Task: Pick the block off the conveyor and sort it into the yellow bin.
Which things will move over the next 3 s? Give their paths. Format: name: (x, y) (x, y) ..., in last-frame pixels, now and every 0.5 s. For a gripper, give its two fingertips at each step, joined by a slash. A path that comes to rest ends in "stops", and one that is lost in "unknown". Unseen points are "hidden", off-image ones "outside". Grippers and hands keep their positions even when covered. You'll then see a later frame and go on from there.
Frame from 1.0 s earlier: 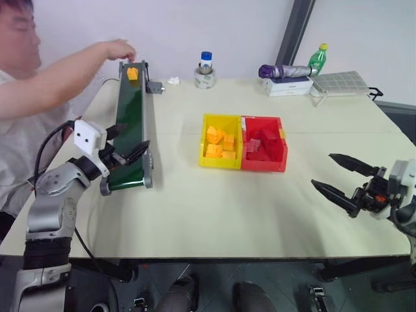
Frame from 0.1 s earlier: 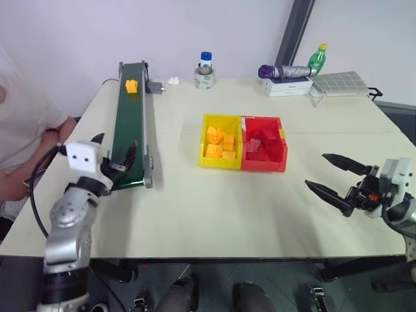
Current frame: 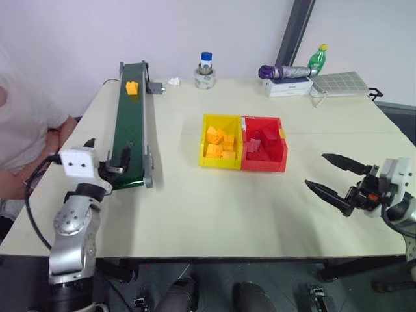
yellow block: (132, 88) (132, 97) (132, 106) (131, 116) (130, 126) (141, 128) (161, 119)
left gripper: (95, 138)/(128, 145) (98, 142)/(130, 144) (101, 145)/(132, 144) (104, 136)/(134, 134) (114, 129)/(138, 128) (131, 128)/(149, 127) (150, 120)/(169, 119)
right gripper: (322, 155)/(304, 181) (320, 155)/(303, 181) (319, 155)/(302, 181) (317, 156)/(300, 182) (315, 160)/(299, 186) (315, 163)/(299, 189) (315, 164)/(299, 190)

